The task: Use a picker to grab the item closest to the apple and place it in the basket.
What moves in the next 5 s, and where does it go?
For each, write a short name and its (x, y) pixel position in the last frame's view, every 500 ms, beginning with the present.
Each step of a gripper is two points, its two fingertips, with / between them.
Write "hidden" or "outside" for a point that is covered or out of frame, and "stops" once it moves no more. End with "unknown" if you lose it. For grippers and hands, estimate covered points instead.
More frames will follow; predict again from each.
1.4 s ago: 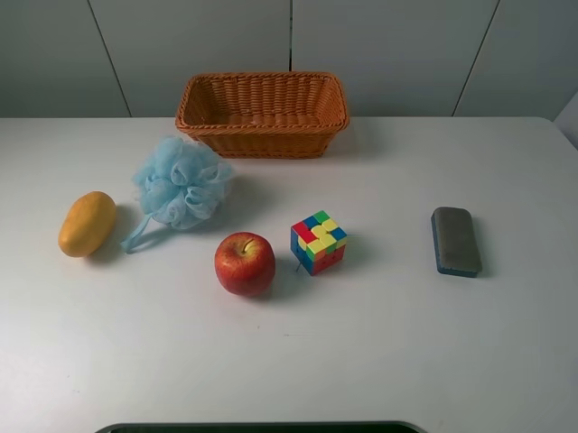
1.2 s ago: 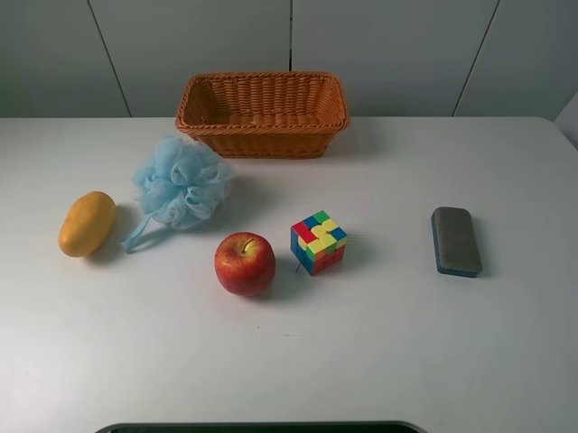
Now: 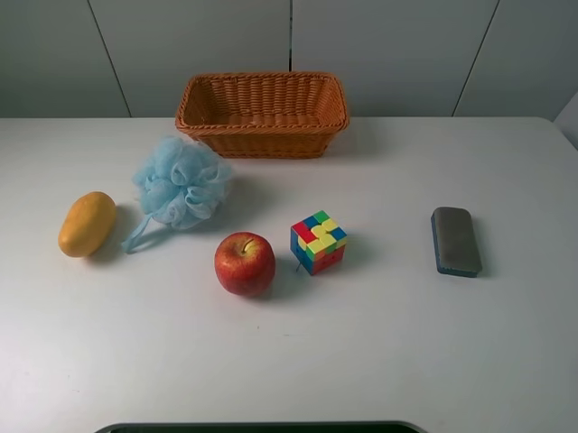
multicolored Rubik's cube: (319, 243) (319, 243) (319, 243) (319, 243) (319, 243) (319, 243) (319, 243) (319, 242) (317, 222) (300, 142) (290, 71)
black robot gripper: outside outside (398, 195)/(392, 179) (331, 215)/(341, 200) (308, 234)/(335, 209) (298, 240)/(342, 209) (294, 252)/(344, 220) (297, 263)/(343, 232) (297, 236)/(334, 212) (278, 157)/(321, 131) (268, 85)/(311, 59)

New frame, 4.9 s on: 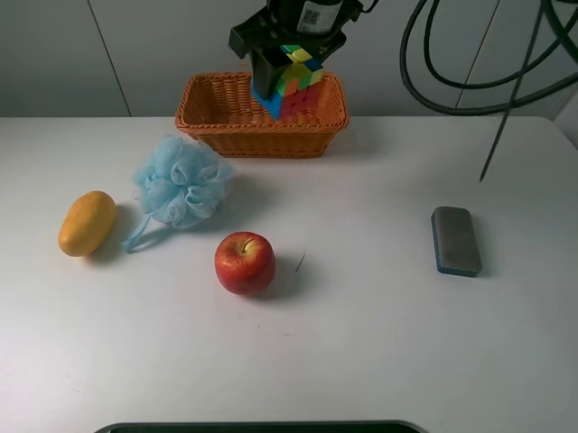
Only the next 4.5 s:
multicolored Rubik's cube: (287, 82) (292, 66) (290, 88) (287, 105) (280, 112) (275, 117) stops
black robot gripper: (264, 97)/(311, 69) (273, 77)/(311, 56) (274, 95)/(306, 81) (268, 97)/(316, 81) (279, 65)/(332, 47) (292, 25)/(352, 6) (350, 48)/(419, 25) (423, 184)/(464, 163) (487, 275)/(495, 255) outside

